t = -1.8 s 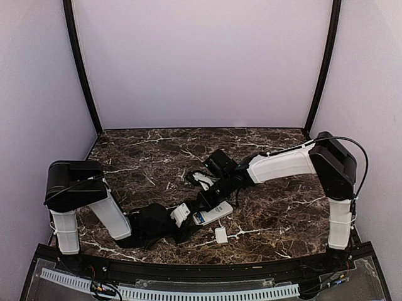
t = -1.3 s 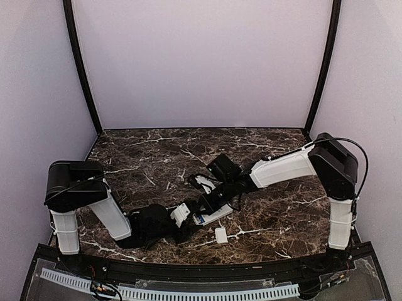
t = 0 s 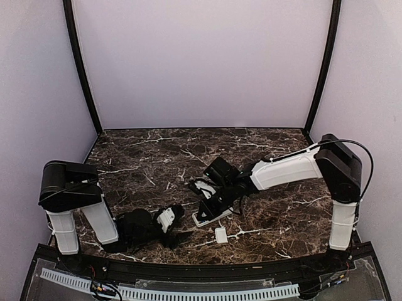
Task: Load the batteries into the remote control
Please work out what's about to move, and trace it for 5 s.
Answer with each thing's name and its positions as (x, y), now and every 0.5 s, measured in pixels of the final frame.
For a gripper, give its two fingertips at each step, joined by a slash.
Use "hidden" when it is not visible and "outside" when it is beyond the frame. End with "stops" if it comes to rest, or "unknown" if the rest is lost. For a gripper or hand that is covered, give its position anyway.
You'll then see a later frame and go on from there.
white battery cover: (221, 235) (221, 235) (221, 235) (221, 235) (221, 235) (219, 226) (217, 220) (214, 212) (213, 210) (209, 211) (207, 214)
robot's left gripper: (181, 215)/(192, 233) (180, 213)/(191, 231) (173, 198)/(188, 215) (169, 196)/(185, 213) (171, 197)/(186, 214) (201, 209)/(204, 236) (197, 210)/(190, 232) (197, 211)/(192, 225) (192, 194)/(188, 216) (202, 202)/(197, 218) (199, 212)/(196, 219)
robot's right gripper: (198, 219)/(198, 219) (198, 212)/(200, 211) (211, 234)/(221, 229) (215, 238)/(220, 236) (216, 241)/(216, 241) (213, 229)/(213, 229) (210, 222)/(210, 222) (207, 219)/(207, 219) (203, 217)/(203, 217) (201, 218)/(201, 218) (200, 221)/(200, 221)

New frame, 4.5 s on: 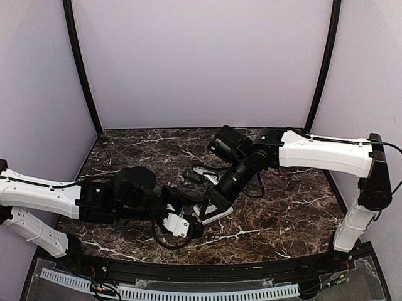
white battery cover: (209, 211) (207, 214) (207, 214) (200, 206) (199, 173) (197, 164) (195, 174) (196, 179) (198, 183) stops
robot's left gripper: (202, 203)/(197, 218) (199, 212)/(196, 219) (197, 217)/(196, 219) (198, 211)/(197, 213) (202, 184)/(202, 184) (199, 173)/(199, 173) (196, 185)/(196, 185) (196, 190)/(196, 190) (200, 192)/(200, 192) stops
robot's right gripper: (201, 219)/(201, 218) (200, 221)/(200, 221) (200, 222)/(200, 222) (198, 215)/(201, 211) (225, 165)/(226, 151) (218, 173)/(217, 159) (215, 168)/(218, 159) (207, 171)/(211, 166) (203, 167)/(210, 162) (197, 185)/(204, 183) (197, 186)/(198, 185)

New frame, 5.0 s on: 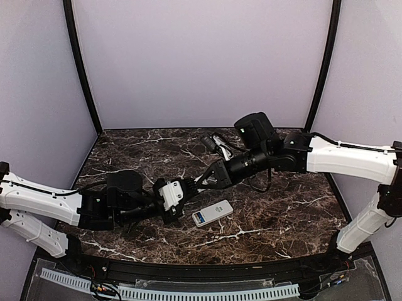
white battery cover: (200, 184) (201, 182) (201, 153) (197, 128) (195, 139) (194, 141) (191, 142) (184, 145) (192, 132) (202, 136) (204, 139)
robot's left gripper: (198, 194)/(198, 194) (197, 188)/(200, 197) (179, 172)/(189, 193) (167, 123)/(183, 140) (181, 131)/(187, 139) (190, 142)/(191, 145) (189, 141)/(190, 143) (179, 143)/(181, 145) (180, 127)/(182, 129) (200, 138)/(201, 139) (203, 140)/(203, 141)
robot's right gripper: (197, 185)/(198, 185) (196, 184)/(197, 184) (202, 175)/(203, 175) (199, 127)/(199, 126) (196, 140)/(196, 138) (195, 142)/(195, 140) (195, 143)/(194, 138) (203, 139)/(207, 132) (207, 124)/(213, 128) (209, 118)/(214, 123) (210, 133)/(215, 139)

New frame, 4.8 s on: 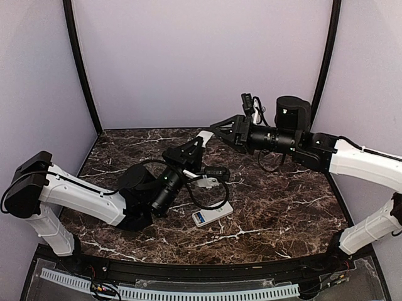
white battery cover: (203, 138) (204, 141) (204, 141) (204, 141) (203, 140) (204, 139) (203, 157) (199, 191) (196, 212) (195, 218) (193, 223)
robot's left gripper: (201, 138)/(202, 140) (204, 142)/(205, 143) (204, 142)/(204, 143) (203, 141)/(203, 143) (202, 142)/(203, 144) (202, 139)/(206, 151) (181, 143)/(199, 171) (178, 195)/(188, 226) (178, 204)/(190, 232) (186, 215)/(194, 242) (186, 213)/(195, 238)
robot's right gripper: (211, 128)/(217, 134) (207, 131)/(210, 137) (213, 135)/(216, 142) (205, 141)/(208, 146) (203, 139)/(203, 139) (203, 138)/(203, 138) (205, 147)/(205, 147) (200, 194)/(200, 194) (196, 214)/(196, 214) (193, 216)/(193, 216) (191, 224)/(191, 224)

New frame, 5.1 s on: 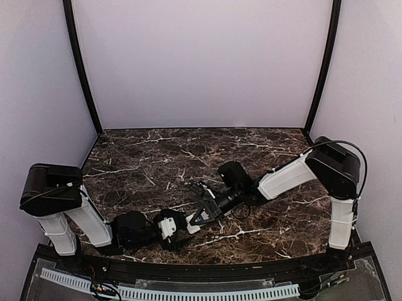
white battery cover: (193, 224) (192, 222) (191, 220) (191, 218) (193, 217) (194, 218) stops
robot's left gripper: (186, 214)/(194, 237) (188, 215)/(195, 231) (187, 214)/(194, 229) (186, 213)/(193, 227) (186, 210)/(193, 223) (191, 214)/(197, 227) (193, 214)/(200, 226) (194, 213)/(201, 225) (193, 213)/(199, 226) (194, 212)/(201, 227) (191, 210)/(200, 228)
robot's right gripper: (191, 224)/(191, 224) (190, 222)/(190, 222) (189, 221)/(190, 221) (199, 208)/(202, 209) (224, 192)/(233, 192) (224, 198)/(234, 198) (222, 200)/(231, 200) (221, 201)/(230, 201) (220, 202)/(229, 202) stops

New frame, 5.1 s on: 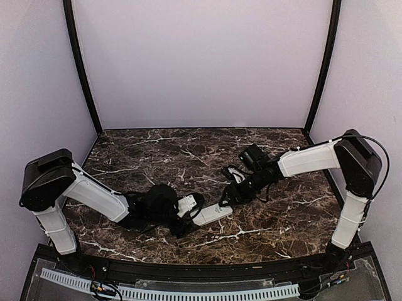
white battery cover: (197, 218) (197, 218) (195, 219) (192, 219) (192, 219) (189, 221) stops
robot's left gripper: (191, 211)/(199, 228) (191, 211)/(198, 229) (191, 211)/(198, 227) (190, 214)/(195, 227) (188, 216)/(193, 229) (187, 214)/(194, 232) (186, 207)/(194, 226) (169, 199)/(176, 205) (162, 215)/(172, 216) (169, 219)/(176, 219) (172, 220)/(177, 219)
robot's right gripper: (220, 205)/(229, 204) (219, 205)/(228, 204) (218, 207)/(227, 206) (218, 207)/(226, 206) (218, 207)/(226, 206) (218, 207)/(226, 206) (218, 208)/(227, 207) (208, 206)/(214, 204) (191, 218)/(196, 216) (189, 217)/(193, 216) (190, 220)/(194, 218)

